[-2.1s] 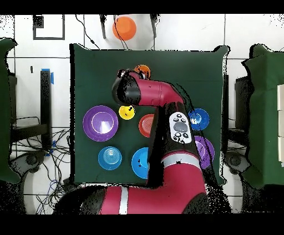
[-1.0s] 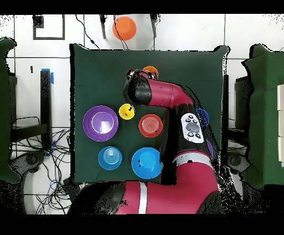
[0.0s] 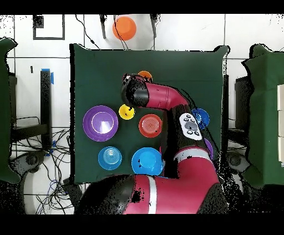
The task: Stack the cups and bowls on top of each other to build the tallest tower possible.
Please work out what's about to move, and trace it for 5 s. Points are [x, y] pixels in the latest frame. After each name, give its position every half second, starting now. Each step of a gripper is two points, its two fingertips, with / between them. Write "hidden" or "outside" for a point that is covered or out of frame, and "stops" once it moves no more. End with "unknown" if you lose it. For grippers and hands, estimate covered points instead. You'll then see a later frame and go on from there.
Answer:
orange cup: [144, 79] [144, 82] [140, 81] [137, 81] [135, 82] [133, 82] [133, 82] [130, 81] stops
gripper: [137, 76]/[137, 76] [136, 79]/[136, 79] [132, 78]/[132, 78] [129, 79]/[129, 79] [129, 79]/[129, 79] [125, 79]/[133, 81] [124, 79]/[132, 81] [120, 79]/[129, 80] [106, 84]/[116, 85] [109, 96]/[119, 97] [113, 113]/[122, 114]

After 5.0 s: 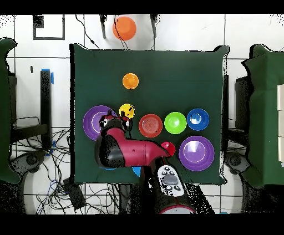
gripper: [113, 110]/[122, 111] [110, 131]/[119, 132] [112, 134]/[122, 136] [109, 125]/[118, 127] [117, 127]/[125, 130] [125, 124]/[133, 127] [128, 122]/[135, 125] [124, 119]/[132, 122] [124, 116]/[132, 119] [126, 116]/[134, 118] [127, 119]/[134, 122]

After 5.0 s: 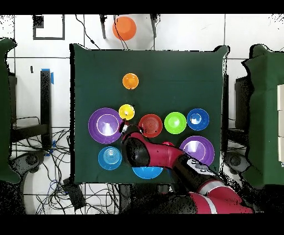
gripper: [127, 119]/[134, 121] [127, 118]/[134, 121] [129, 114]/[138, 116] [127, 111]/[136, 113] [137, 105]/[146, 109] [139, 105]/[147, 109] [143, 106]/[151, 110] [149, 103]/[156, 106] [134, 97]/[142, 100] [123, 90]/[132, 93] [124, 89]/[134, 92]

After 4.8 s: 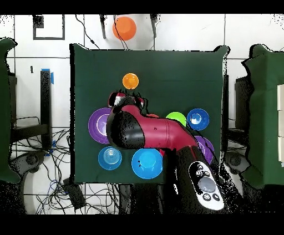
gripper: [123, 89]/[133, 92] [126, 92]/[136, 95] [128, 98]/[137, 100] [128, 100]/[137, 103] [129, 102]/[137, 105] [130, 103]/[138, 106] [132, 103]/[140, 106] [133, 100]/[141, 103] [136, 95]/[144, 98] stops

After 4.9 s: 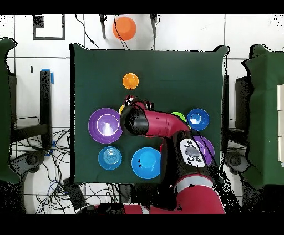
gripper: [136, 96]/[144, 99] [133, 94]/[141, 97] [121, 86]/[130, 88] [120, 81]/[129, 84] [123, 80]/[132, 82] [122, 80]/[131, 82] [121, 83]/[130, 85] [122, 92]/[131, 94] [121, 97]/[130, 98] [116, 101]/[124, 102] [118, 100]/[127, 101]

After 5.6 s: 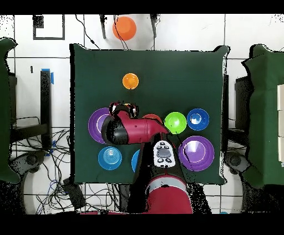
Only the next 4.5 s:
yellow cup: [127, 112] [127, 112] [127, 112] [127, 112] [128, 112] [129, 112] [129, 112] [130, 110] [132, 106] [134, 102]
gripper: [122, 100]/[131, 102] [122, 103]/[130, 104] [120, 105]/[129, 106] [121, 105]/[130, 106] [119, 107]/[128, 108] [122, 107]/[130, 108] [122, 105]/[130, 106] [123, 103]/[131, 104] [123, 101]/[131, 102] [127, 100]/[127, 100]

